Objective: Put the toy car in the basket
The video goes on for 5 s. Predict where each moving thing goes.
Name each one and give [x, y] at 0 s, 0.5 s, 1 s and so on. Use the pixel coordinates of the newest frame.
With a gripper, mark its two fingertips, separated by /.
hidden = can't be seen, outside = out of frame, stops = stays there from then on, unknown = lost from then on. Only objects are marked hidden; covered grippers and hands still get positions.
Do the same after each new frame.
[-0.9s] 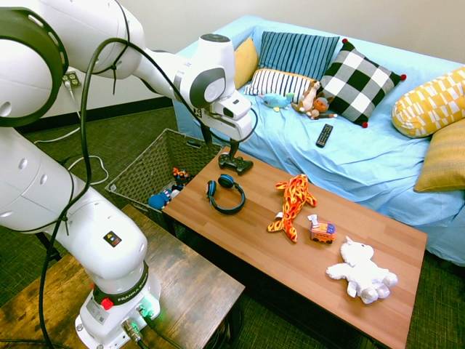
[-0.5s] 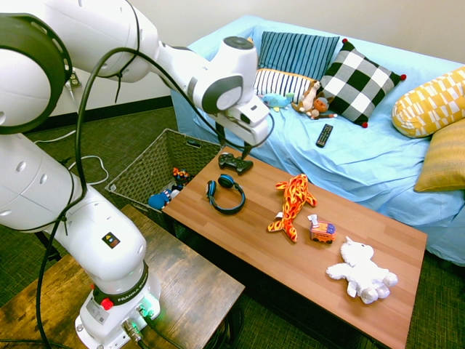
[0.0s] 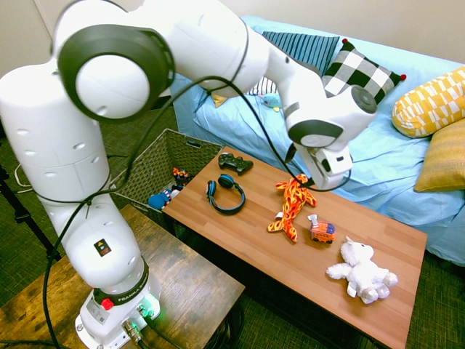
orange and purple toy car: [323, 232] [323, 232] [323, 232] [323, 231] [321, 229] [324, 222] [328, 187] [266, 140] hidden hidden hidden
gripper: [299, 185]/[288, 163] [321, 226]/[315, 202] [323, 228]/[319, 207] [322, 242]/[318, 221] [325, 239]/[320, 218] [327, 232]/[323, 219] [339, 193]/[333, 181] [258, 140]/[250, 134] [164, 143]/[156, 139] [172, 140]/[164, 137] [204, 137]/[189, 129]

